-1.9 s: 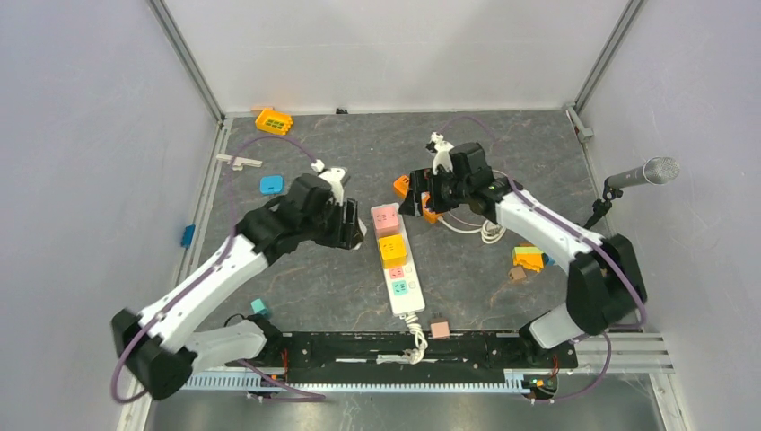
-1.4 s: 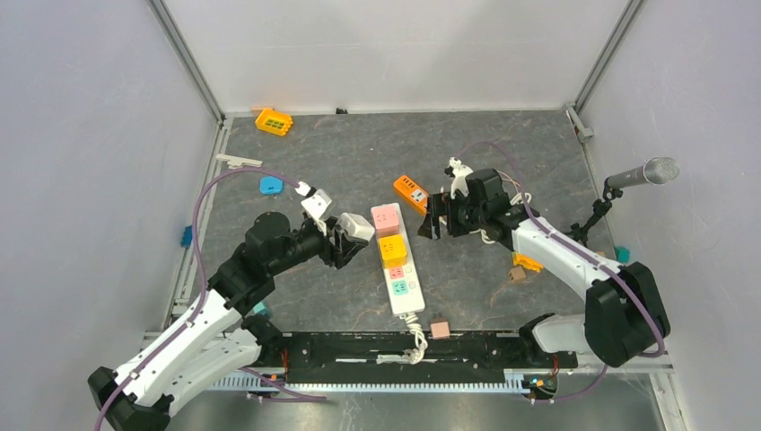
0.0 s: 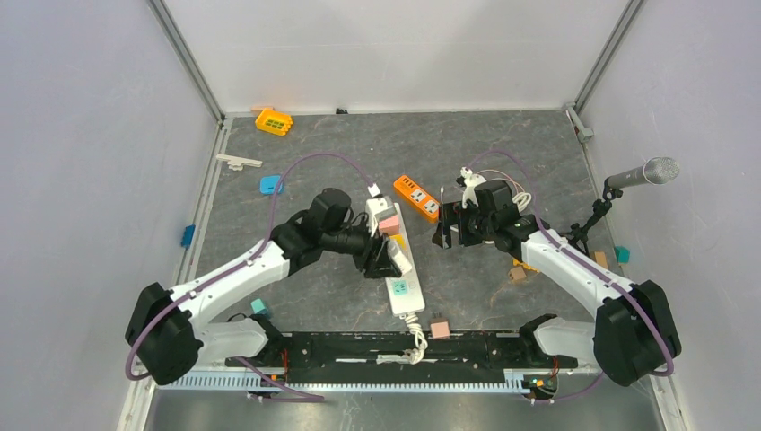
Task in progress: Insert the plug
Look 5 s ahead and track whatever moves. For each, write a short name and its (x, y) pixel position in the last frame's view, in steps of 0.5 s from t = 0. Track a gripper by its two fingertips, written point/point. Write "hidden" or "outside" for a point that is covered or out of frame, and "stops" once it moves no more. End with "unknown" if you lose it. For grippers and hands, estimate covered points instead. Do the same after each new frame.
white cube plug: (398, 258) (402, 268) (400, 271) (400, 273) (399, 273) (398, 272) (396, 271) (397, 271) (407, 271) (419, 273) (424, 275)
yellow cube plug: (392, 250) (392, 250) (392, 250) (392, 250) hidden hidden hidden hidden hidden hidden (407, 244)
small pink charger: (440, 329) (440, 329) (440, 329) (440, 329) (440, 329) (440, 329) (440, 329) (440, 329) (443, 329) (459, 325) (468, 321)
robot's left gripper: (393, 257)/(401, 272) (397, 267)/(405, 282) (399, 278)/(404, 295) (398, 269)/(404, 287) (396, 274)/(402, 292) (396, 272)/(404, 290) (389, 267)/(398, 285) (392, 268)/(399, 287) (404, 267)/(410, 287) (419, 269)/(428, 289) (419, 271)/(431, 290)

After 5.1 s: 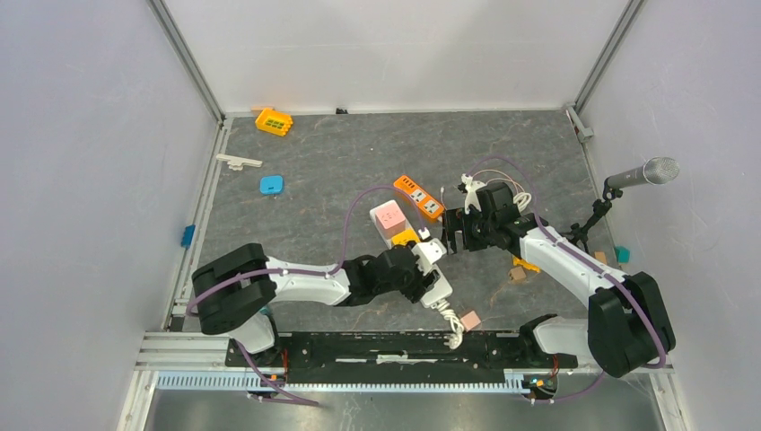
white power strip: (410, 254) (411, 255) (410, 256) (406, 259) (402, 263) stops
white cube plug: (424, 275) (427, 277) (426, 277) (412, 281) (397, 285) (391, 285) (385, 285) stops
yellow cube plug: (407, 244) (406, 246) (407, 249) (403, 252) (397, 254) stops
robot's left gripper: (419, 272)/(431, 290) (420, 271)/(435, 289) (390, 255)/(416, 280) (358, 219)/(392, 224) (322, 220)/(357, 216) (307, 224)/(341, 215) (291, 215)/(321, 204) (267, 192)/(293, 180) (256, 175)/(273, 164) (259, 175)/(272, 168) (273, 183)/(287, 180)
robot's right gripper: (440, 248)/(468, 242) (439, 248)/(467, 242) (441, 248)/(469, 242) (442, 269)/(469, 264) (407, 284)/(430, 273) (412, 266)/(437, 254) (417, 232)/(443, 221) (408, 205)/(433, 193) (413, 195)/(439, 184) (424, 188)/(449, 179) (421, 189)/(447, 180)

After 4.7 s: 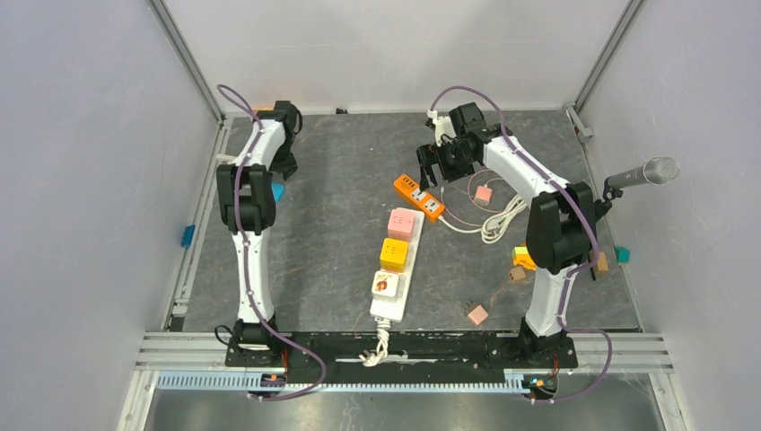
blue square plug: (274, 192) (275, 200) (281, 205) (290, 204) (293, 204) (293, 204) (298, 211) (309, 228) (315, 237) stops
robot's left gripper: (268, 183)/(283, 179) (277, 196)/(290, 192) (295, 204)/(304, 200) (338, 223)/(350, 220) (301, 174)/(307, 171) (290, 188)/(292, 188) (287, 198)/(287, 198) (322, 222)/(322, 222) (281, 195)/(295, 187) (240, 220)/(269, 198) (235, 231)/(265, 209)
robot's right gripper: (422, 188)/(447, 180) (421, 189)/(446, 180) (417, 191)/(441, 183) (407, 180)/(429, 174) (400, 193)/(421, 185) (400, 193)/(421, 185) (400, 193)/(421, 185) (391, 196)/(410, 184) (356, 223)/(372, 202) (329, 244)/(346, 218) (318, 249)/(336, 224)

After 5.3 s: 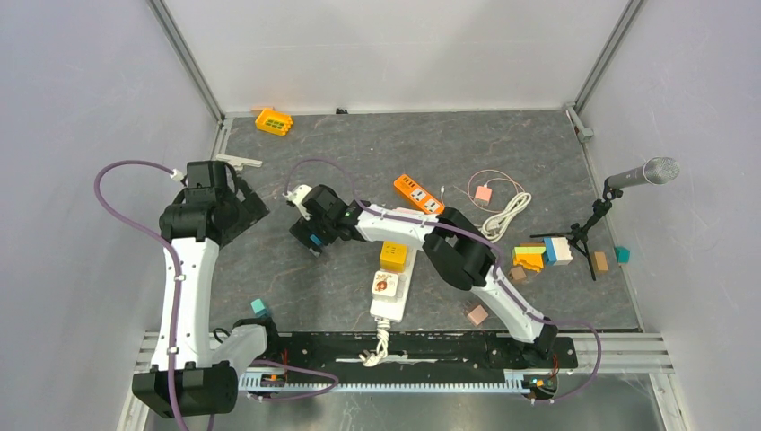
blue square plug: (314, 239) (309, 239) (308, 237) hidden hidden hidden (411, 173) hidden hidden (408, 166) (381, 153)
robot's left gripper: (231, 237)/(262, 213) (230, 242)/(260, 218) (232, 241)/(262, 217) (233, 235)/(263, 210) (240, 220)/(267, 194) (310, 203)/(337, 186) (381, 195)/(411, 189) (396, 177)/(424, 172) (412, 176)/(418, 175) (410, 174)/(416, 174) (379, 155)/(384, 154)
robot's right gripper: (311, 247)/(330, 223) (305, 245)/(327, 224) (306, 240)/(326, 221) (310, 238)/(326, 223) (330, 200)/(350, 189) (396, 157)/(415, 166) (409, 169)/(417, 191) (410, 159)/(414, 184) (411, 162)/(414, 186) (415, 160)/(420, 190) (424, 146)/(431, 165)

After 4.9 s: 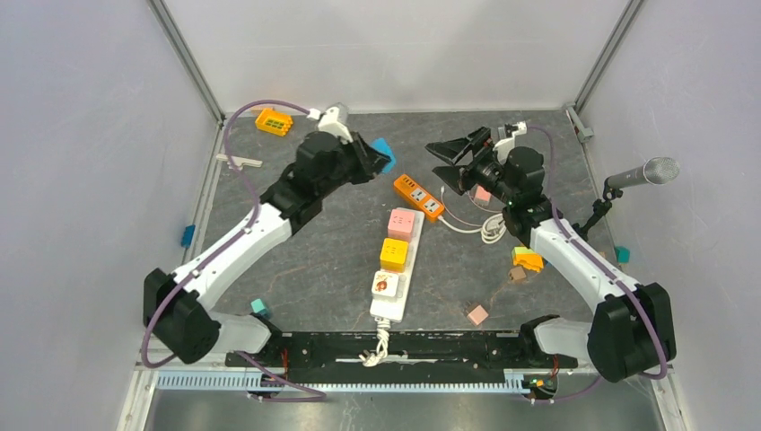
blue square plug: (382, 155) (373, 140) (372, 136) (372, 135) (371, 135) (373, 137) (378, 140) (380, 141) (366, 174) (342, 213) (335, 234)
robot's left gripper: (384, 158)/(388, 157) (375, 140)/(378, 140) (380, 138)/(382, 138) (381, 138)/(387, 136) (383, 136)/(388, 132) (384, 136)/(387, 133) (382, 134)/(386, 130) (387, 132)/(389, 130) (371, 168)/(375, 166) (342, 207)/(347, 207) (333, 240)/(339, 239)
robot's right gripper: (427, 147)/(434, 168) (384, 151)/(385, 156) (381, 145)/(380, 146) (380, 146)/(380, 146) (381, 146)/(380, 146) (382, 148)/(382, 148) (384, 151)/(383, 151) (386, 150)/(385, 152) (399, 160)/(413, 166) (419, 192)/(443, 198) (400, 240)/(421, 246)

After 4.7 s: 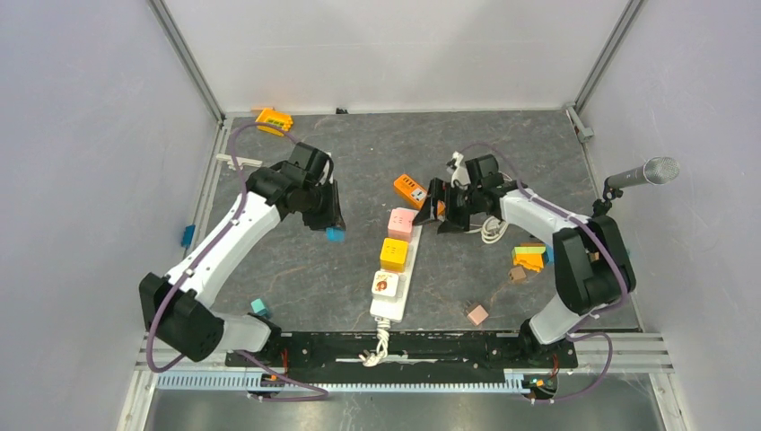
blue square plug: (334, 231) (336, 237) (354, 241) (377, 243) (380, 244) stops
robot's left gripper: (339, 229)/(344, 228) (327, 241)/(332, 240) (354, 239)/(360, 237) (383, 246)/(389, 245) (383, 250)/(389, 249) (383, 249)/(389, 248) (383, 249)/(389, 248) (384, 248)/(389, 248) (385, 250)/(390, 250) (384, 252)/(389, 252) (378, 248)/(387, 249)
robot's right gripper: (414, 223)/(436, 230) (393, 245)/(412, 252) (397, 236)/(416, 240) (408, 234)/(429, 233) (410, 232)/(432, 230) (413, 236)/(435, 233) stops

